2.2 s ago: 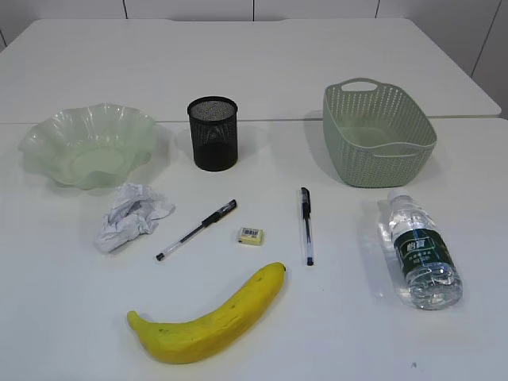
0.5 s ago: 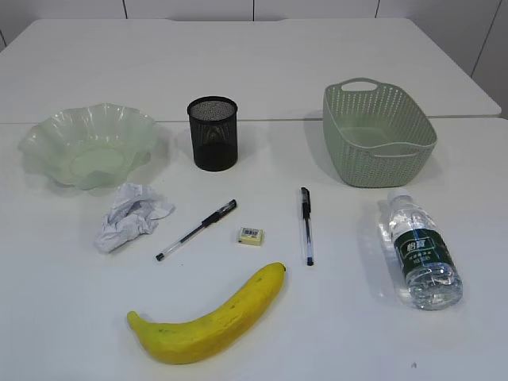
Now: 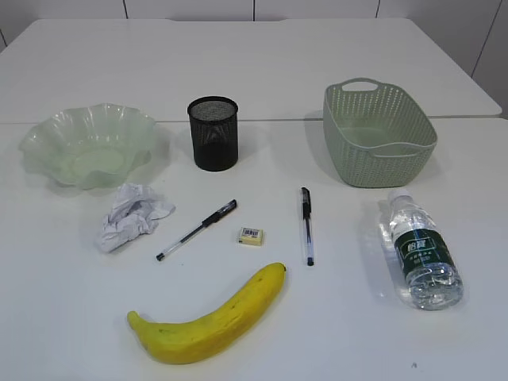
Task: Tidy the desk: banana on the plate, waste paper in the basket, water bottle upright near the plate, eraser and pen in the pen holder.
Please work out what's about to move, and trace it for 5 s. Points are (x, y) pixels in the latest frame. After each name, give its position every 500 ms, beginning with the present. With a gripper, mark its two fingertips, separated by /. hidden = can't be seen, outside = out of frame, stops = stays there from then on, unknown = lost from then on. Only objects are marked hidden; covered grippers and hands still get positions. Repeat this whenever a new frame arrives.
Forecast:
robot's left gripper: outside outside outside outside outside outside/(1, 249) (80, 266)/(93, 313) (129, 252)/(146, 294) (168, 300)/(186, 339) (201, 302)/(215, 345) (204, 317)/(218, 359)

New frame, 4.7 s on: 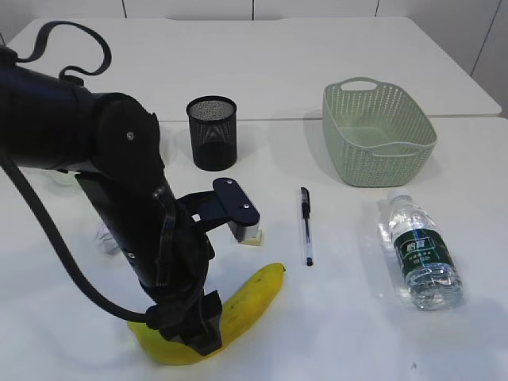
yellow banana: (211, 324) (211, 324) (211, 324) (210, 323) (222, 282) (181, 188) (137, 133) (106, 119) (75, 106) (73, 124) (77, 128)
robot's left gripper: (204, 303)/(219, 345) (203, 325)/(217, 367) (201, 329)/(214, 369) (201, 335)/(207, 356) (216, 306)/(222, 325) (196, 188)/(205, 202) (125, 96)/(139, 106) (76, 51)/(93, 60) (75, 100)/(90, 106) (87, 136)/(101, 142) (91, 136)/(105, 141)

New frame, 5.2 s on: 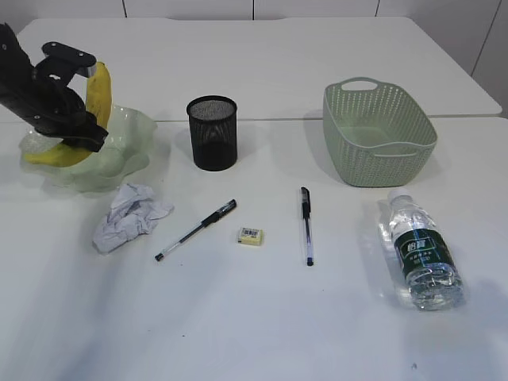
yellow banana: (77, 125) (80, 118) (93, 133) (106, 148) stops
pale green wavy plate: (88, 148) (89, 148) (94, 145) (98, 142) stops
robot's left gripper: (91, 132)/(105, 138) (92, 125)/(109, 131) (94, 127)/(115, 134) (97, 129)/(124, 135) (105, 135)/(132, 140) (114, 113)/(141, 118) (115, 148)/(142, 152) (114, 159)/(140, 162) (116, 175)/(141, 178) (121, 201)/(146, 204) (128, 209)/(147, 211)

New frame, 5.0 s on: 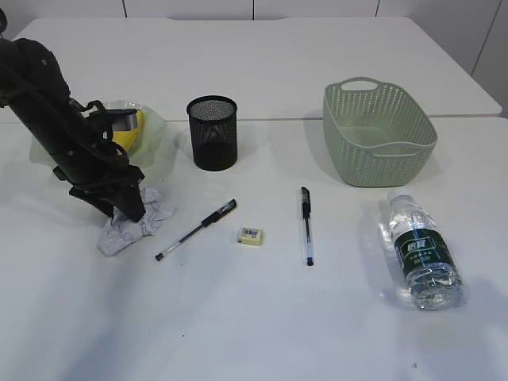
crumpled white paper: (134, 221) (140, 223) (159, 178) (210, 105) (256, 68) (286, 58) (295, 61) (297, 62) (298, 62) stops
robot's left gripper: (128, 209)/(147, 211) (138, 211)/(140, 211) (156, 163)/(157, 163) (208, 93)/(209, 93) (237, 49)/(238, 48) (280, 52)/(281, 51) (286, 54)/(287, 53) (287, 55)/(288, 53) (287, 55)/(288, 54) (287, 55)/(288, 54) (294, 58)/(295, 57)
robot's right gripper: outside outside outside outside (506, 175)/outside (420, 132)/(449, 152) (371, 72)/(383, 102) (357, 70)/(368, 98) (311, 17)/(324, 47) (305, 39)/(317, 67) (312, 55)/(312, 55)

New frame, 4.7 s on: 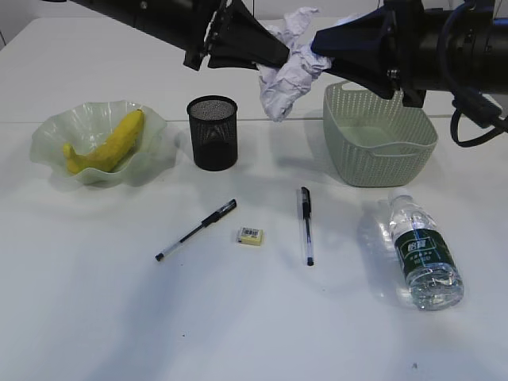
crumpled white paper: (298, 63) (303, 65) (305, 67) (306, 68) (316, 70) (342, 74) (369, 78) (386, 89) (376, 116) (365, 138) (365, 138)
robot's left gripper: (288, 56)/(288, 54) (294, 59)/(296, 57) (287, 68)/(304, 47) (266, 60)/(281, 38) (208, 45)/(220, 22) (205, 44)/(217, 22) (205, 44)/(217, 23) (205, 44)/(216, 23) (205, 45)/(216, 24) (205, 45)/(216, 24) (155, 33)/(176, 29)
robot's right gripper: (308, 47)/(316, 63) (312, 54)/(312, 54) (312, 54)/(312, 54) (312, 54)/(313, 55) (328, 56)/(328, 56) (388, 20)/(388, 20) (399, 50)/(399, 50) (391, 75)/(391, 75) (383, 81)/(399, 76) (383, 81)/(401, 76) (393, 88)/(412, 83)

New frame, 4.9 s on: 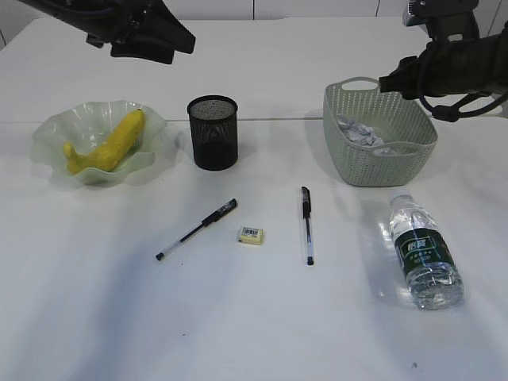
robot's left gripper: (175, 47)/(192, 38) (116, 38)/(139, 40) (104, 18)/(129, 20) (103, 29)/(127, 31) (104, 33)/(128, 36) (105, 39)/(129, 41) (105, 46)/(128, 47) (104, 48)/(128, 49) (105, 52)/(128, 53) stops
robot's right gripper: (391, 83)/(409, 78) (400, 130)/(420, 127) (411, 143)/(432, 141) (409, 144)/(450, 144) (416, 170)/(459, 171) (423, 186)/(465, 178) (427, 213)/(468, 206) (416, 216)/(457, 209) (407, 207)/(445, 201) (402, 214)/(440, 207) (397, 219)/(433, 212)

